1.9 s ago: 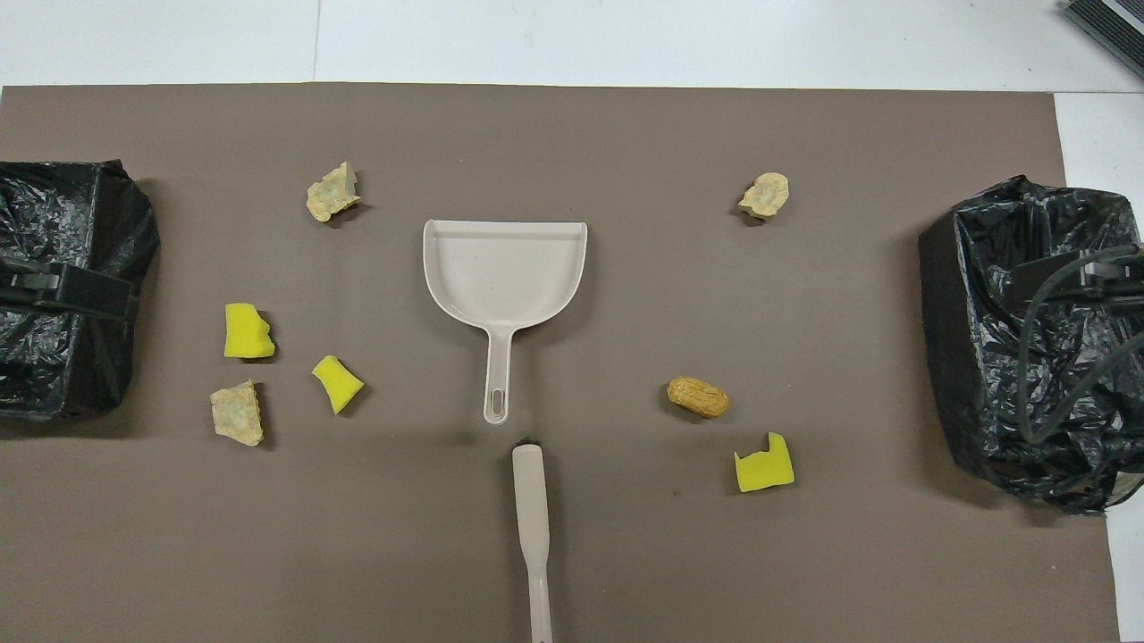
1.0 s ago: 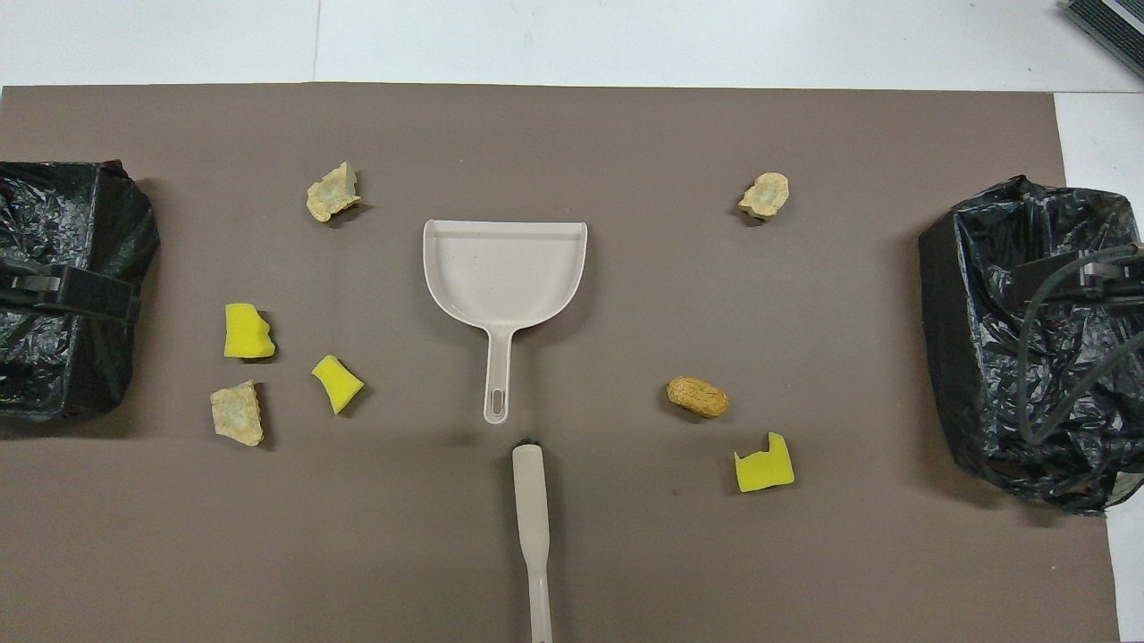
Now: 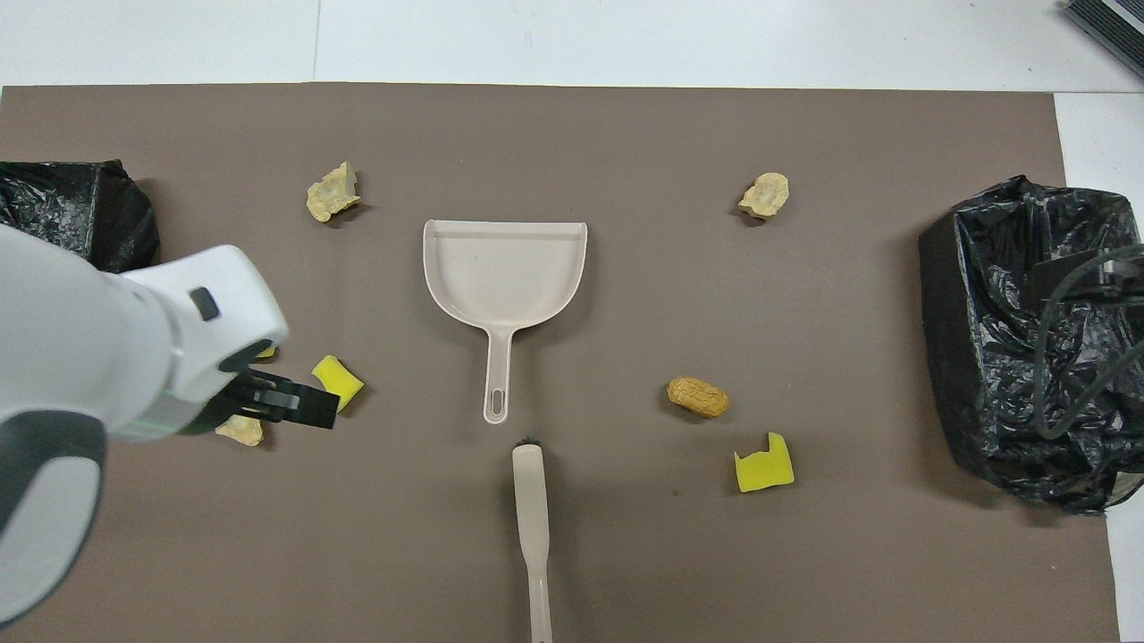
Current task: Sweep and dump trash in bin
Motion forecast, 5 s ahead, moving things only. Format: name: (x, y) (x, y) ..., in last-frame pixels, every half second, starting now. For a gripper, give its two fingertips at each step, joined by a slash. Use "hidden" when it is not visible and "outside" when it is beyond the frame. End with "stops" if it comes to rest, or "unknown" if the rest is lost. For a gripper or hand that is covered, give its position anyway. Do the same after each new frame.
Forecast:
beige hand brush: (534, 547) (534, 547) (534, 547) (534, 547) (534, 547) (526, 549) (507, 550) (486, 550) (463, 553) (441, 554) (436, 552)
robot's left gripper: (313, 403)/(218, 383) (487, 494)/(400, 485) (554, 571)/(478, 569) (559, 589)/(500, 590) (565, 596)/(515, 598) (548, 605)/(529, 606) (508, 621)/(489, 619) (479, 619)/(461, 615) (450, 597)/(432, 592) (432, 574)/(378, 559) (441, 580)/(388, 564)
robot's right gripper: (1127, 306)/(1027, 297) (1013, 300)/(924, 300) (870, 302)/(792, 295) (753, 320)/(674, 306) (657, 352)/(583, 329) (564, 395)/(498, 365) (539, 386)/(477, 356) (529, 383)/(468, 359) (536, 379)/(479, 359) (524, 398)/(490, 388) (528, 399)/(494, 397)

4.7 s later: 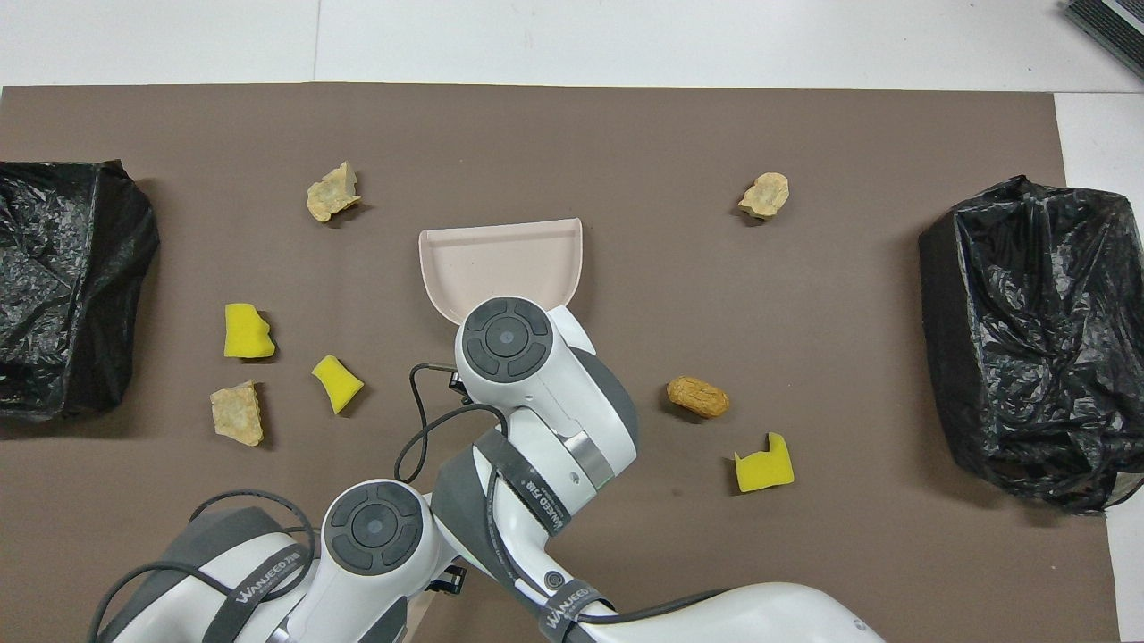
beige dustpan: (502, 295) (503, 295) (504, 295) (534, 283) (567, 264) (592, 276) (606, 307) (616, 335) (617, 355) (615, 371) (605, 386)
beige hand brush: (436, 554) (435, 551) (434, 548) (368, 438) (275, 287) (280, 201) (273, 155) (276, 195) (267, 282) (240, 345) (180, 387)
croissant piece: (332, 193) (332, 193) (332, 193) (332, 193) (332, 193) (332, 193) (332, 193) (335, 222) (343, 299) (346, 348) (343, 352)
robot's left gripper: (434, 575)/(380, 560) (442, 584)/(397, 570) (433, 582)/(414, 576) (343, 494)/(325, 487) (253, 341)/(235, 334) (258, 211)/(242, 199) (263, 184)/(249, 171) (256, 214)/(244, 199) (223, 318)/(213, 302) (203, 385)/(192, 368) (149, 439)/(129, 429)
robot's right gripper: (526, 401)/(491, 394) (530, 397)/(495, 398) (531, 392)/(497, 392) (534, 392)/(511, 396) (638, 349)/(617, 359) (706, 319)/(694, 339) (726, 309)/(722, 332) (731, 328)/(728, 351) (729, 343)/(727, 366) (726, 334)/(729, 358) (707, 340)/(713, 363)

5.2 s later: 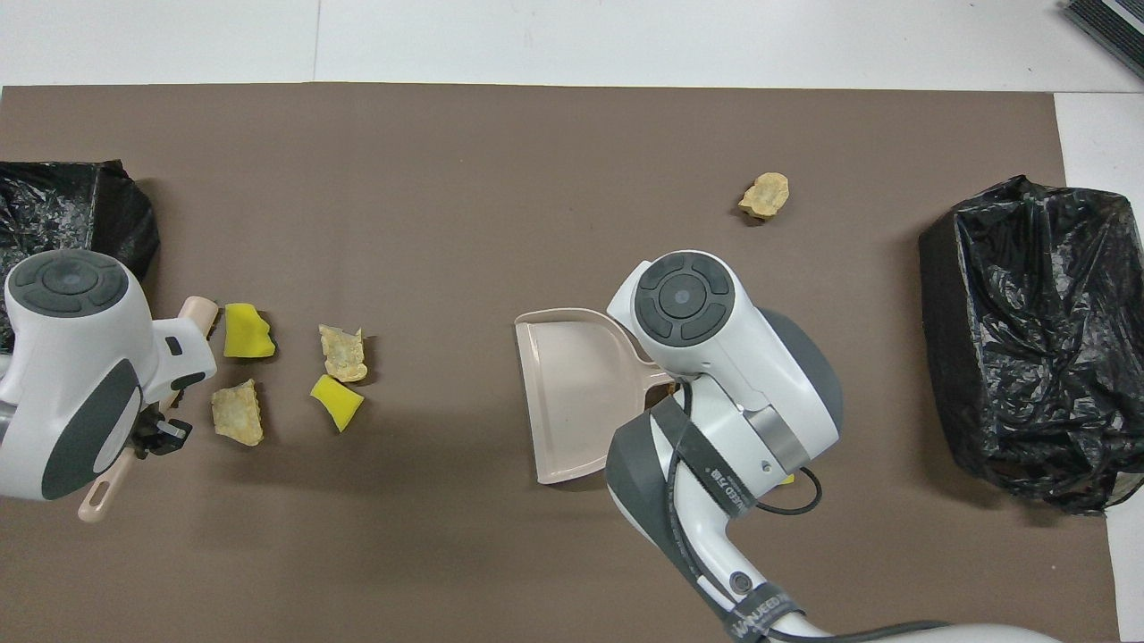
beige hand brush: (148, 405) (177, 421) (292, 436) (418, 459) (522, 462) (525, 512) (483, 557) (481, 540) (510, 496) (561, 472) (566, 510)
croissant piece: (343, 352) (343, 352) (384, 359) (484, 369) (572, 367) (596, 367) (597, 368) (595, 368) (601, 369) (610, 374) (604, 364)
striped croissant piece: (236, 413) (236, 413) (329, 421) (444, 446) hidden hidden hidden (509, 461) (538, 452) (598, 433) (599, 413)
yellow sponge piece: (247, 332) (247, 332) (335, 342) (448, 360) (541, 341) (565, 345) (567, 348) (564, 348) (568, 354) (591, 345) (591, 329)
small yellow-green sponge wedge: (336, 402) (336, 402) (374, 406) (476, 424) hidden hidden hidden (461, 427) (506, 399) (555, 366) (555, 367)
robot's left gripper: (140, 446)/(118, 440) (182, 460)/(160, 460) (294, 467)/(273, 467) (431, 499)/(412, 499) (541, 494)/(521, 494) (548, 530)/(527, 531) (508, 581)/(487, 590) (511, 564)/(494, 577) (544, 520)/(528, 532) (594, 495)/(576, 503) (592, 540)/(572, 547)

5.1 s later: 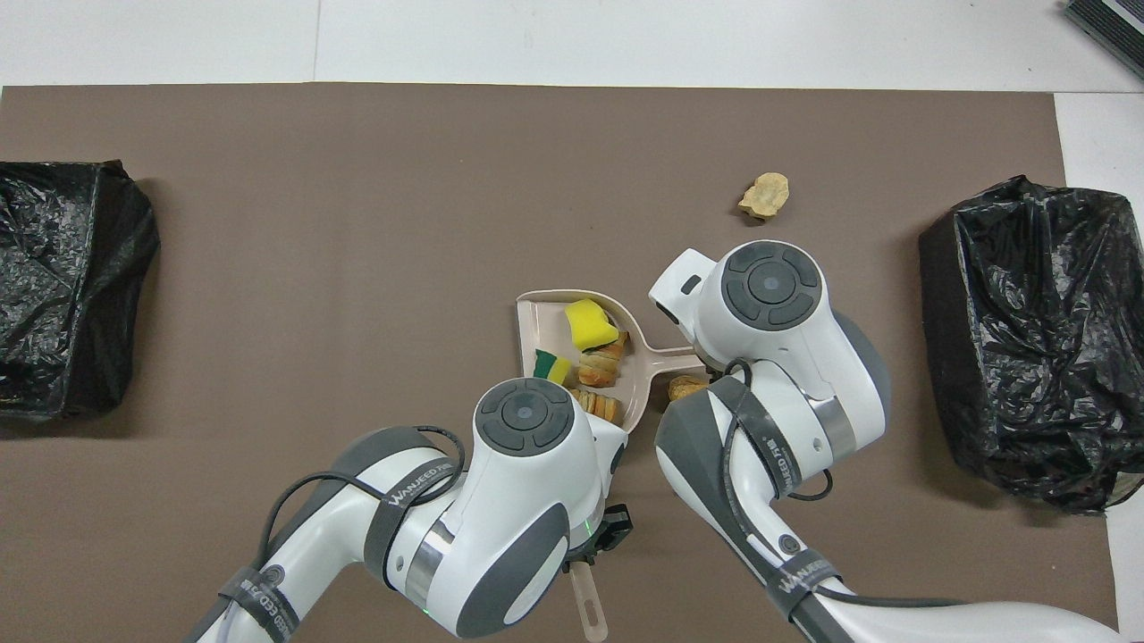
beige dustpan: (594, 370) (590, 360) (586, 355) (587, 376) (593, 388) (605, 382) (616, 369) (634, 353) (714, 323) (880, 301) (1024, 321)
beige hand brush: (565, 522) (541, 544) (505, 546) (470, 464) (504, 454) (532, 449) (536, 465) (520, 522) (513, 576) (522, 588) (526, 585)
croissant piece: (602, 361) (598, 352) (594, 348) (595, 367) (600, 378) (611, 374) (620, 361) (637, 344) (712, 316) (872, 297) (1020, 313)
striped croissant piece: (595, 409) (584, 401) (576, 398) (579, 416) (587, 429) (602, 425) (615, 412) (634, 396) (712, 368) (873, 351) (1018, 369)
yellow sponge piece: (590, 325) (588, 315) (585, 311) (584, 330) (588, 343) (600, 337) (612, 323) (631, 304) (708, 272) (871, 251) (1012, 268)
small yellow-green sponge wedge: (552, 370) (511, 373) (486, 375) (495, 375) hidden hidden (563, 382) (576, 373) (653, 347) (818, 324) (963, 338)
robot's left gripper: (587, 552)/(567, 558) (559, 573)/(538, 579) (534, 585)/(512, 590) (452, 476)/(432, 481) (501, 476)/(482, 478) (558, 483)/(538, 484) (557, 499)/(536, 501) (534, 573)/(512, 576) outside outside outside
robot's right gripper: (710, 342)/(712, 365) (698, 341)/(699, 364) (704, 338)/(704, 361) (710, 354)/(712, 376) (706, 361)/(709, 383) (723, 356)/(725, 379) (734, 345)/(736, 368) (749, 327)/(752, 350) (835, 298)/(837, 322) (1020, 277)/(1024, 301) outside

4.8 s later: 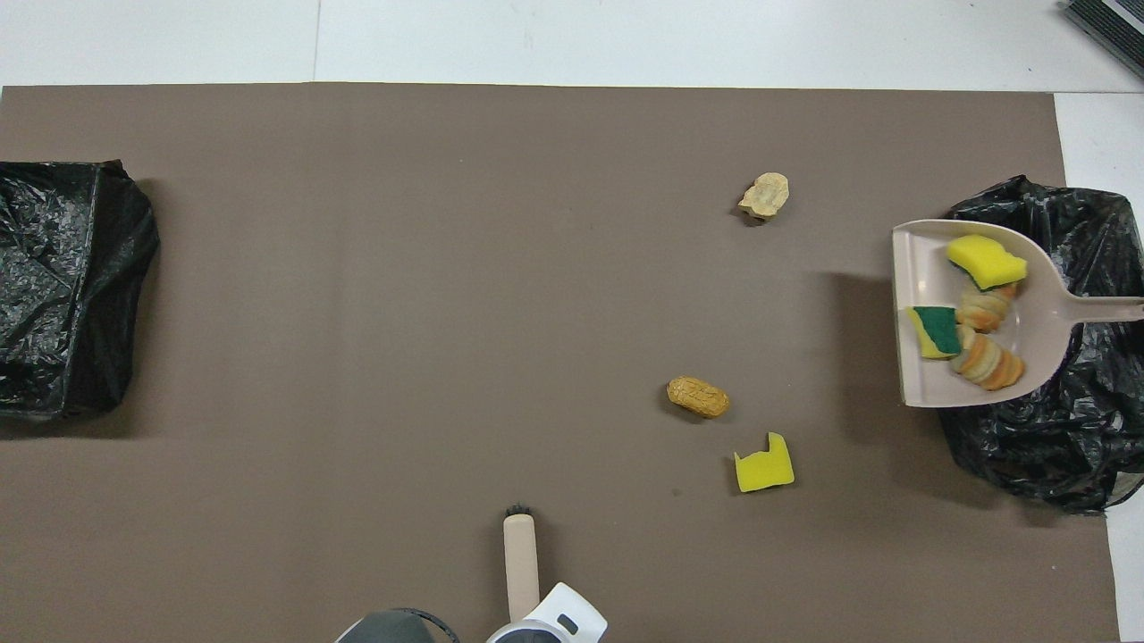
beige dustpan: (997, 311) (1071, 340) (1108, 352) (1111, 340) (1096, 319) (1038, 291) (870, 274) (723, 261) (646, 261) (561, 291) (539, 301)
croissant piece: (989, 305) (1077, 325) (1121, 332) (1052, 318) (1015, 311) hidden (1006, 313) hidden (1006, 313) stops
striped croissant piece: (987, 361) (1074, 383) (1119, 388) (1063, 376) (1033, 370) hidden (1033, 370) hidden (1033, 370) stops
yellow sponge piece: (985, 261) (1060, 282) (1086, 296) (1030, 280) (998, 273) (992, 275) (992, 275) hidden (992, 275) stops
small yellow-green sponge wedge: (933, 330) (1016, 350) (1028, 364) (1008, 369) (999, 372) hidden (999, 372) hidden (999, 372) stops
robot's left gripper: outside outside (496, 519)/(424, 523) (350, 414)/(277, 409) (227, 328)/(139, 318) (145, 313)/(41, 298) (136, 326)/(32, 312) (124, 327)/(19, 315) stops
robot's right gripper: (1142, 298)/outside outside outside outside outside outside (1017, 276)/(1013, 304) (844, 324)/(828, 344) (704, 358)/(680, 365) (563, 397)/(539, 397) (548, 395)/(500, 390)

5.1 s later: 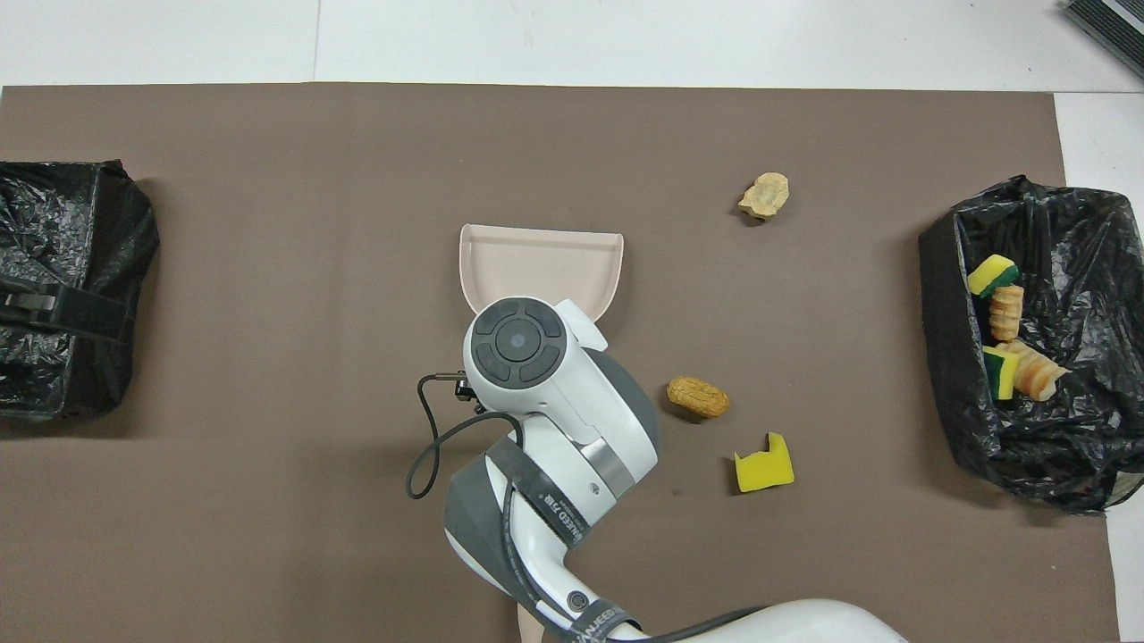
beige dustpan: (538, 302) (538, 302) (538, 302) (538, 302) (538, 302) (538, 302) (538, 302) (540, 296) (536, 288) (507, 312) (526, 351)
beige hand brush: (533, 582) (533, 582) (533, 582) (533, 582) (533, 582) (533, 582) (540, 583) (570, 578) (628, 550) (717, 516) (805, 467)
robot's left gripper: (119, 328)/(13, 315) (119, 328)/(12, 315) (133, 328)/(28, 313) (268, 316)/(174, 297) (467, 346)/(391, 328) (557, 376)/(491, 362) (562, 390)/(498, 376) (548, 383)/(518, 377) (517, 366)/(495, 357) (442, 380)/(426, 362) (441, 389)/(433, 366)
robot's right gripper: (551, 402)/(489, 396) (554, 478)/(482, 470) (570, 610)/(497, 604) outside outside outside outside outside (623, 632)/(602, 629) (726, 590)/(704, 588) (842, 516)/(820, 518)

